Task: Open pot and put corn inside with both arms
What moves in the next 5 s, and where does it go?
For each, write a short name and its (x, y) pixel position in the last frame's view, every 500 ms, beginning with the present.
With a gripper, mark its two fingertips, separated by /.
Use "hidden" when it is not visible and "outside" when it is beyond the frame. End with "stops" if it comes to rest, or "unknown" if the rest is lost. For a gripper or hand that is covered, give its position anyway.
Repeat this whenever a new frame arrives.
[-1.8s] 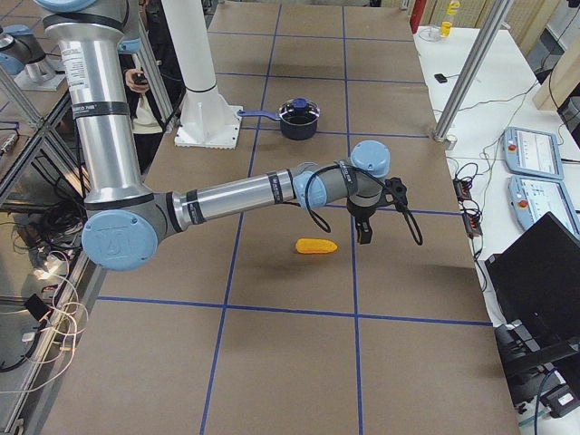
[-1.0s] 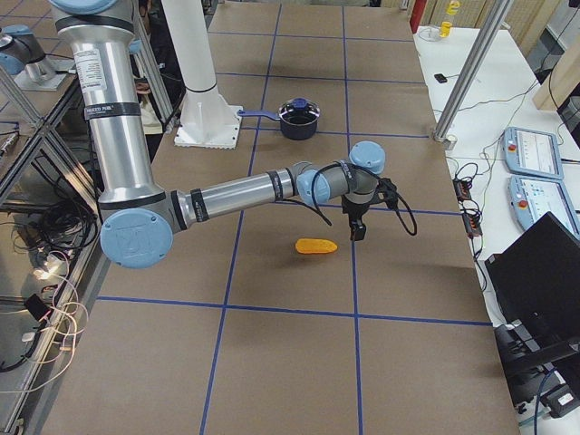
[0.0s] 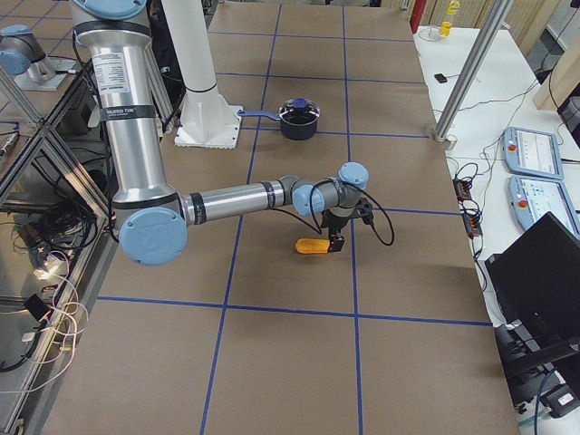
yellow corn cob: (316, 246) (316, 244) (316, 241) (316, 239) (329, 215) (347, 184) (349, 180) (352, 175) (354, 171) stops
robot's left gripper: (332, 1)/(329, 5) (331, 9)/(329, 12) (331, 14)/(328, 16) (331, 17)/(329, 20) (323, 37)/(323, 41) (302, 65)/(301, 72) (297, 86)/(296, 96) (301, 96)/(300, 105) (303, 96)/(301, 106) (304, 98)/(303, 109) (304, 101)/(303, 109)
robot's right gripper: (324, 228)/(330, 250) (320, 233)/(326, 255) (316, 236)/(320, 254) (317, 237)/(319, 246) (330, 214)/(332, 223) (348, 182)/(350, 191) (355, 170)/(357, 178) stops

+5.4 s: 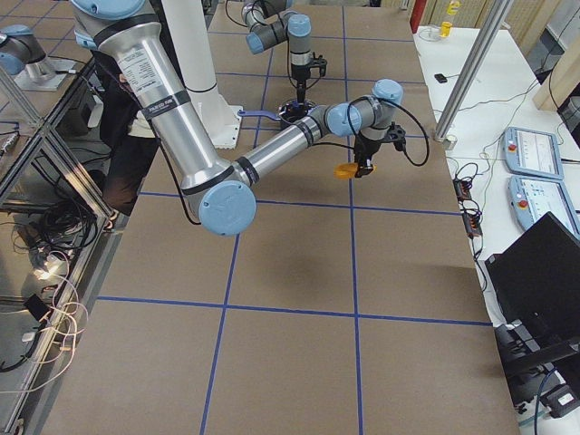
yellow corn cob: (354, 170) (343, 152) (331, 134) (320, 116) (309, 107) (302, 107) (300, 113) (298, 119) stops
glass lid with blue knob: (299, 109) (302, 96) (304, 84) (307, 71) (312, 58) (315, 52) stops
robot's left gripper: (304, 102)/(303, 109) (304, 94)/(302, 101) (306, 74)/(302, 81) (314, 62)/(310, 68) (318, 49)/(313, 55) (319, 43)/(313, 49) stops
robot's right gripper: (355, 168)/(358, 177) (355, 160)/(357, 168) (342, 133)/(342, 141) (322, 115)/(322, 122) (309, 104)/(309, 111) (307, 104)/(306, 110) (319, 94)/(318, 109) (342, 110)/(342, 128) (358, 141)/(362, 160) (364, 170)/(370, 193) (364, 177)/(371, 200)

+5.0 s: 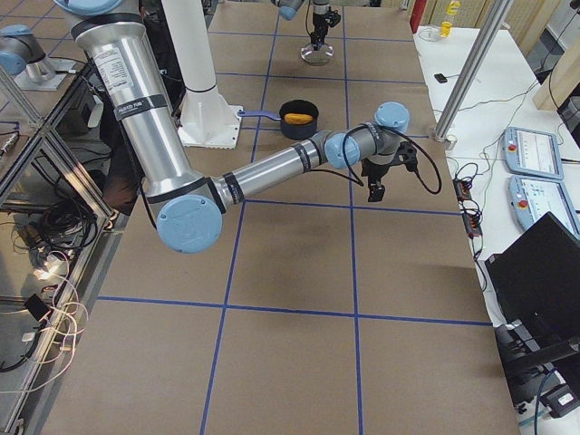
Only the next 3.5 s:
robot's left gripper: (323, 45)/(317, 50) (323, 46)/(317, 51) (325, 43)/(317, 51) (333, 32)/(325, 38) (340, 8)/(332, 14) outside/(331, 3) outside outside
robot's right gripper: (364, 177)/(371, 200) (365, 177)/(371, 200) (365, 177)/(372, 200) (362, 185)/(368, 209) (360, 198)/(365, 223) (358, 212)/(361, 239) (346, 232)/(348, 259) (355, 230)/(357, 257)

